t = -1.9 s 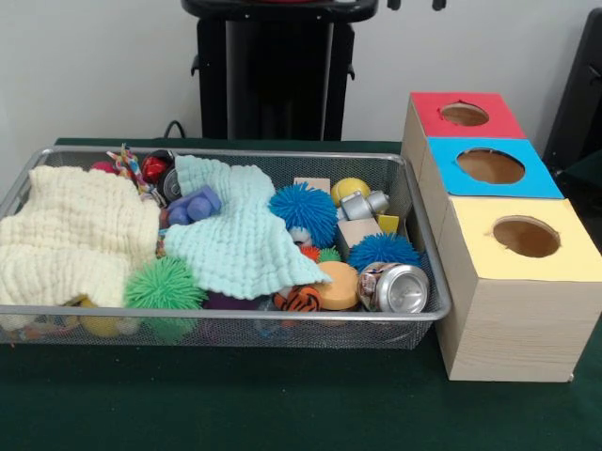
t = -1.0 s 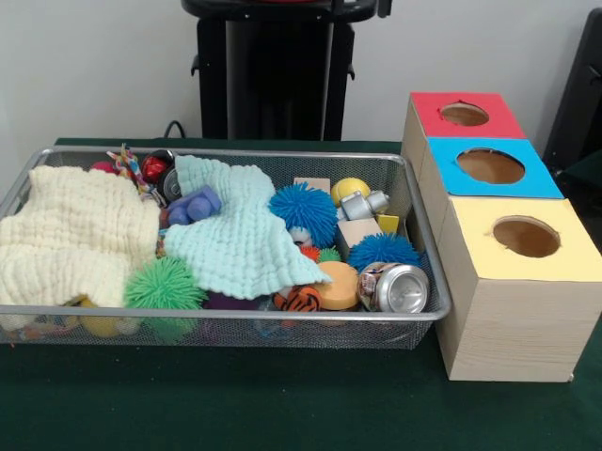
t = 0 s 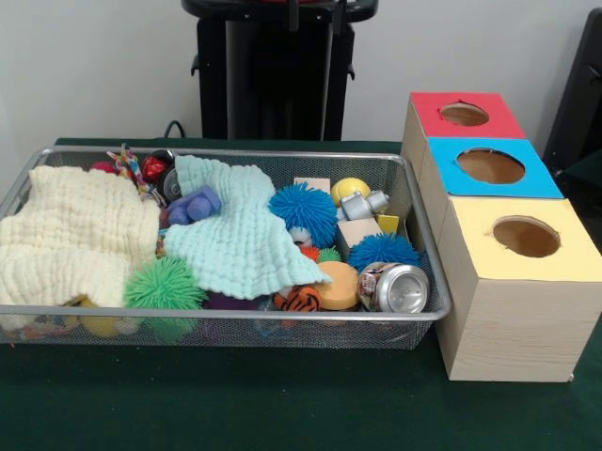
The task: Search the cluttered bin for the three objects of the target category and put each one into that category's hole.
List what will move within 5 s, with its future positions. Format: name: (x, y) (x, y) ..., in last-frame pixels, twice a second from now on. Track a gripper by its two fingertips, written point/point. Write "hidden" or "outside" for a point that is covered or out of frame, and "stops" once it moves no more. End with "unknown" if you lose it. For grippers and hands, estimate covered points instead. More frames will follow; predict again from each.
gripper: (327, 30)/(292, 28) (310, 34)/(275, 32) (291, 41)/(257, 39) (281, 55)/(248, 53) (279, 63)/(247, 63) (305, 88)/(275, 90) (318, 99)/(291, 104) (316, 100)/(288, 105) (298, 101)/(270, 105) (281, 108)/(254, 112) (253, 127)/(226, 131)

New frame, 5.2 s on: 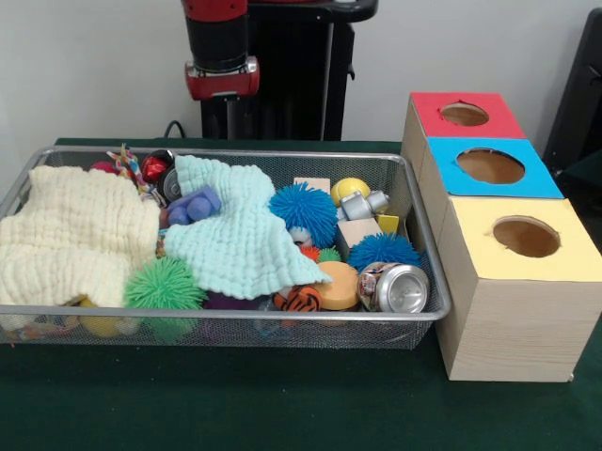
gripper: (243, 132)/(216, 136) (227, 141)/(200, 143) (214, 150)/(187, 153) (212, 154)/(185, 155) (219, 154)/(192, 155) (211, 151)/(183, 151) (202, 144)/(173, 144) (206, 146)/(176, 145) (211, 142)/(180, 142) (209, 149)/(177, 149) (204, 156)/(171, 156)

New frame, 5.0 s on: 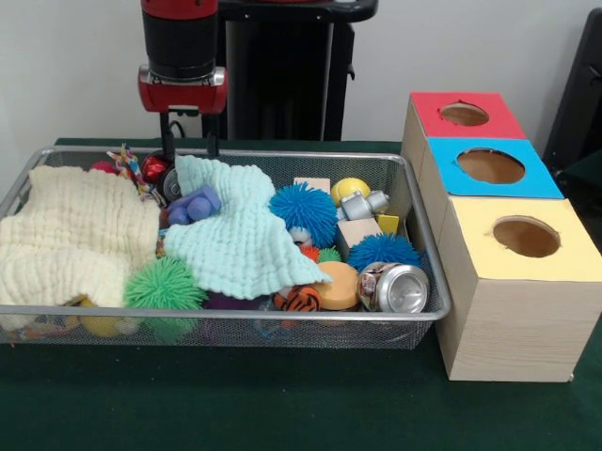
light blue cloth: (237, 232) (237, 232) (237, 232) (237, 232) (237, 233) (237, 235) (238, 237) (239, 239) (244, 239) (257, 238) (268, 234)
purple toy figure: (194, 207) (194, 207) (194, 207) (194, 207) (194, 207) (195, 209) (194, 211) (194, 214) (195, 218) (196, 220) (205, 224)
gripper: (204, 155)/(171, 156) (197, 161)/(163, 161) (190, 168)/(156, 168) (193, 175)/(159, 175) (213, 210)/(178, 212) (217, 239)/(182, 240) (216, 246)/(181, 248) (215, 252)/(180, 254) (219, 267)/(184, 269) (250, 275)/(215, 278) (267, 268)/(233, 269)

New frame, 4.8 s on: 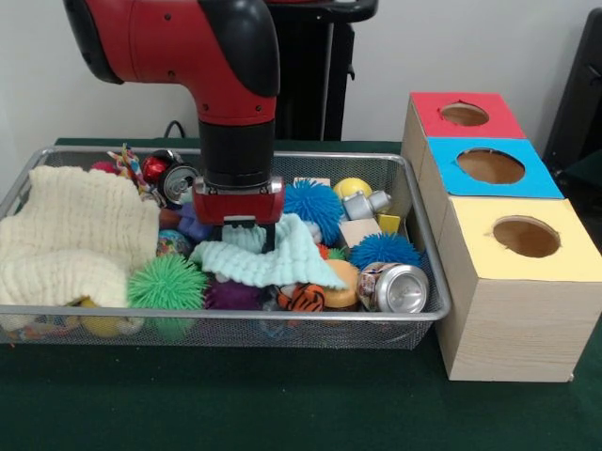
light blue cloth: (261, 237) (276, 232) (312, 226) (327, 224) (329, 223) (341, 228) (352, 233) (355, 233) (348, 228) (337, 211) (329, 196)
purple toy figure: (200, 222) (210, 227) (208, 235) stops
blue spiky ball with eyes: (310, 211) (316, 211) (319, 211) (320, 211) (321, 211) (322, 211) (323, 211) (324, 210) (318, 209) (312, 210) (308, 212)
gripper: (258, 272)/(223, 274) (282, 263)/(247, 263) (339, 254)/(304, 254) (357, 256)/(322, 255) (357, 256)/(323, 254) (372, 254)/(338, 251) (389, 255)/(355, 251) (391, 253)/(357, 248) (375, 247)/(342, 240) (359, 217)/(327, 212) (347, 200)/(314, 195)

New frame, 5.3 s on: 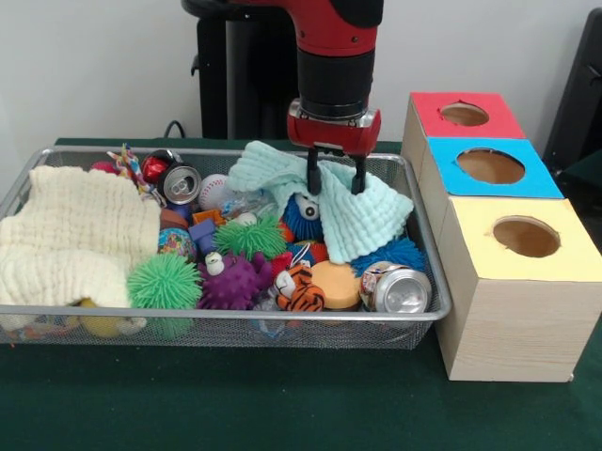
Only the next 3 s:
light blue cloth: (327, 195) (333, 191) (345, 185) (348, 186) (348, 187) (346, 181) (344, 181)
gripper: (346, 198)/(314, 193) (355, 194)/(323, 189) (384, 195)/(352, 191) (389, 197)/(358, 192) (388, 197)/(357, 191) (388, 155)/(355, 150) (376, 88)/(342, 84)

